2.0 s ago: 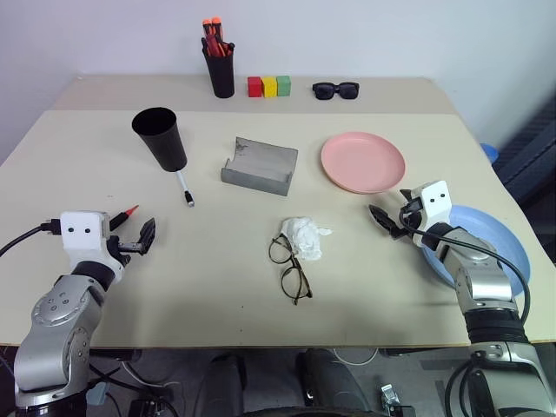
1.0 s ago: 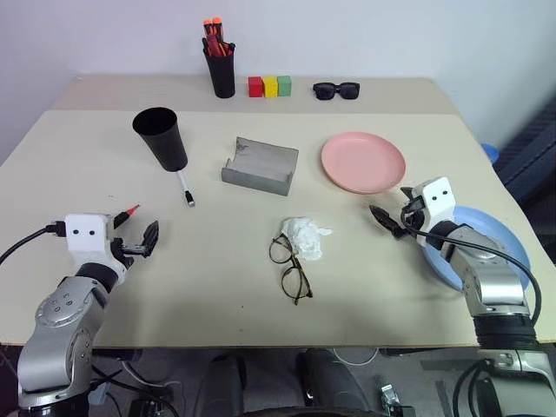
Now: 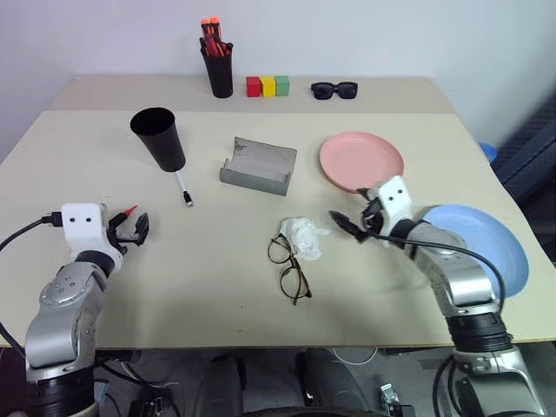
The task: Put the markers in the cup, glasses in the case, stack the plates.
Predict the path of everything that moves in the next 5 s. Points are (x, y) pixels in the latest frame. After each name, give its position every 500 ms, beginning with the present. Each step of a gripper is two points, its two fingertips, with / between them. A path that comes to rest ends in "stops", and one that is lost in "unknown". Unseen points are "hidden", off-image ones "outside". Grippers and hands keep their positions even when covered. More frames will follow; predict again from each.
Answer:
red and black marker: (105, 230) (105, 230) (109, 230) (110, 215) (96, 140) (86, 77) (116, 78) (142, 85) (171, 124) stops
left gripper: (98, 214)/(145, 213) (105, 214)/(143, 215) (117, 218)/(132, 224) (107, 197)/(114, 198) (89, 129)/(98, 129) (80, 73)/(91, 73) (111, 73)/(120, 73) (135, 79)/(143, 79) (115, 87)/(155, 83) (123, 127)/(162, 123) (168, 181)/(194, 176)
right gripper: (329, 211)/(357, 190) (287, 215)/(311, 189) (271, 229)/(292, 200) (266, 226)/(287, 194) (256, 203)/(282, 173) (236, 177)/(268, 149) (227, 175)/(260, 148) (228, 178)/(261, 154) (228, 177)/(261, 154) (255, 210)/(277, 175) (253, 224)/(271, 188)

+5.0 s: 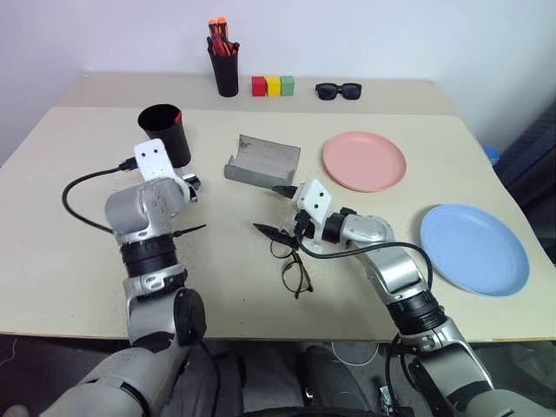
white marker with black cap: (185, 188) hidden (200, 188) (123, 63) (129, 74) hidden hidden (157, 132) stops
gray glasses case: (261, 165) (261, 165) (261, 165) (261, 165) (261, 165) (261, 165) (261, 165) (261, 165) (261, 165) (252, 183) (242, 207)
left gripper: (168, 181)/(194, 176) (179, 183)/(195, 181) (190, 180)/(199, 177) (115, 53)/(125, 52) (124, 72)/(133, 71) (129, 90)/(146, 90) (153, 55)/(178, 57) (239, 142)/(262, 164) (249, 169)/(264, 189) (243, 192)/(253, 207) (234, 219)/(240, 230)
right gripper: (253, 224)/(271, 188) (256, 222)/(277, 188) (257, 224)/(277, 191) (251, 175)/(282, 153) (238, 168)/(272, 146) (241, 174)/(274, 153) (263, 184)/(291, 157) (309, 208)/(334, 180) (332, 228)/(361, 202) (326, 232)/(352, 204) (317, 237)/(341, 208)

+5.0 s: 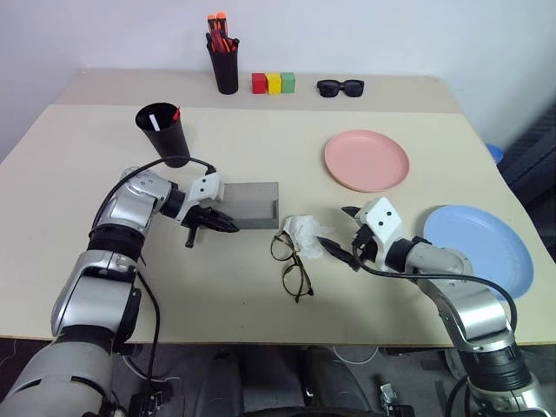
gray glasses case: (242, 207) (239, 210) (236, 213) (229, 234) (229, 234) (229, 234) (230, 233) (231, 225) (233, 217) stops
left gripper: (234, 219)/(240, 230) (233, 218)/(235, 238) (224, 214)/(228, 243) (219, 253)/(228, 286) (213, 230)/(224, 259) (220, 242)/(232, 265) (227, 253)/(236, 266) (224, 248)/(228, 253) (220, 231)/(223, 243) (221, 219)/(223, 244) (224, 256)/(228, 281)
right gripper: (317, 237)/(341, 208) (311, 240)/(333, 211) (296, 260)/(317, 231) (289, 272)/(310, 249) (287, 271)/(308, 247) (287, 267)/(308, 242) (287, 267)/(308, 242) (288, 269)/(309, 242) (289, 270)/(310, 243) (290, 275)/(310, 252) (283, 280)/(301, 262)

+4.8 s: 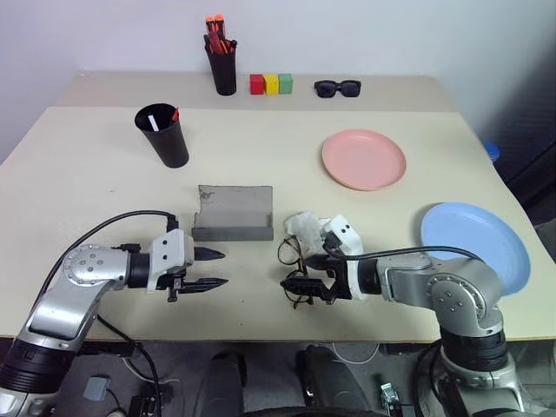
red and black marker: (171, 124) (164, 125) (160, 125) (160, 125) (160, 125) (160, 125) (160, 125) (160, 125) (160, 125) hidden (161, 125)
white marker with black cap: (157, 132) (149, 133) (144, 134) (144, 134) (144, 134) (144, 134) (144, 134) (144, 134) (144, 134) hidden (146, 134)
gray glasses case: (232, 215) (228, 216) (226, 216) (226, 216) (224, 213) (223, 209) (226, 214) (230, 219) (231, 218) (232, 219) (234, 229)
tortoiseshell eyeglasses: (295, 271) (292, 270) (274, 242) (239, 211) (220, 210) (219, 197) (231, 215) (234, 224) (235, 223) (235, 224) (235, 231)
left gripper: (226, 255)/(228, 281) (222, 257)/(227, 281) (201, 254)/(211, 274) (172, 251)/(187, 265) (172, 254)/(188, 267) (178, 250)/(195, 264) (183, 246)/(198, 262) (182, 234)/(202, 249) (190, 188)/(211, 199) (215, 161)/(224, 165) (228, 192)/(232, 197)
right gripper: (280, 283)/(304, 262) (287, 275)/(298, 263) (273, 244)/(276, 239) (238, 214)/(241, 208) (220, 212)/(222, 205) (219, 200)/(222, 193) (233, 217)/(233, 208) (239, 222)/(239, 206) (253, 223)/(257, 204) (276, 240)/(283, 222) (294, 249)/(299, 230)

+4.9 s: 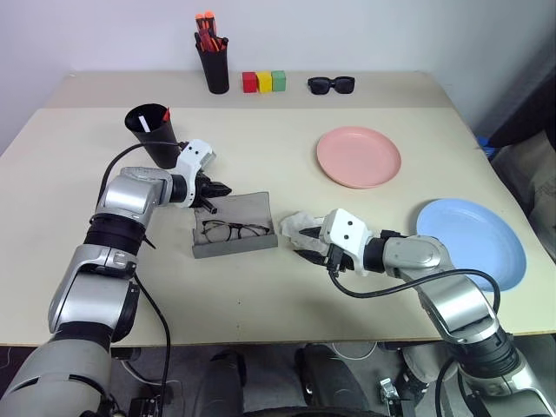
red and black marker: (160, 125) (167, 125) (171, 124) (171, 124) (169, 124) (162, 125) (164, 125) (171, 124) stops
white marker with black cap: (144, 134) (152, 133) (157, 132) (157, 132) (154, 132) (147, 133) (149, 133) (157, 132) stops
gray glasses case: (234, 226) (233, 243) (232, 257) (230, 263) stops
pink plate: (356, 156) (360, 159) (362, 161) (362, 161) (361, 160) (358, 157) (376, 147) (436, 167) (485, 223) (481, 236) (479, 243)
crumpled white tissue: (305, 232) (305, 232) (305, 232) (305, 232) (305, 232) (305, 232) (305, 232) (305, 232) (305, 232) (305, 232) (318, 229)
left gripper: (228, 187)/(232, 191) (230, 214)/(234, 219) (232, 232)/(237, 237) (227, 240)/(232, 244) (218, 245)/(222, 249) (222, 237)/(226, 240) (236, 229)/(240, 232) (259, 220)/(263, 224) (270, 219)/(274, 223) (256, 221)/(260, 224) (248, 221)/(252, 224)
right gripper: (294, 251)/(299, 232) (295, 241)/(301, 223) (296, 237)/(306, 213) (297, 240)/(316, 207) (309, 227)/(328, 201) (335, 194)/(344, 180) (363, 177)/(367, 170) (416, 203)/(419, 195) (444, 248)/(449, 236) (359, 244)/(371, 224) (317, 235)/(326, 219)

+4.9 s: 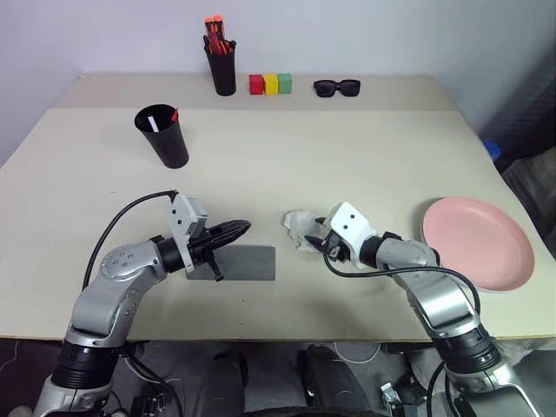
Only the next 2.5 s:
crumpled white tissue: (306, 230) (364, 226) (423, 222) (456, 238) (452, 241) (452, 241)
left gripper: (248, 222)/(251, 225) (252, 219)/(256, 222) (256, 216)/(260, 219) (253, 211)/(257, 214) (210, 195)/(214, 197) (159, 208)/(163, 211)
right gripper: (305, 236)/(314, 220) (368, 228)/(375, 214) (430, 220)/(435, 209) (449, 228)/(456, 216) (382, 199)/(400, 184) (356, 206)/(369, 190)

